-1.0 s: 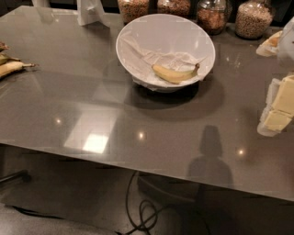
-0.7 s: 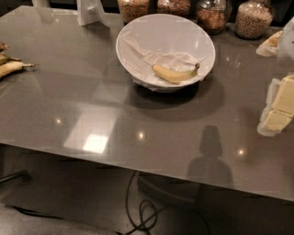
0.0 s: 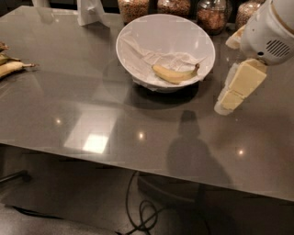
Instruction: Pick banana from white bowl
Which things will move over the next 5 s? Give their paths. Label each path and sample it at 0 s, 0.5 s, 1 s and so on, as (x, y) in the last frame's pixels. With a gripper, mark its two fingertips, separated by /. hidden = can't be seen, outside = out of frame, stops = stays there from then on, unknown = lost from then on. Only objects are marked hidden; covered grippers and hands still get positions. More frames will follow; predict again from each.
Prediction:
robot gripper: (221, 111)/(228, 44) (203, 101)/(214, 40) (184, 90)/(199, 37) (169, 75)/(189, 28) (154, 63)/(172, 31) (150, 60)/(163, 39) (155, 70)/(164, 49) (158, 74)/(167, 53) (161, 77)/(170, 56) (166, 81)/(174, 60) (171, 82)/(178, 64)

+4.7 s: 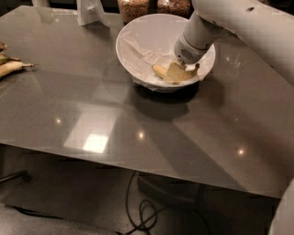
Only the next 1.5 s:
robot gripper: (168, 82)/(175, 62) (172, 83)/(179, 65) (175, 81)/(181, 67) (177, 80)/(181, 68)

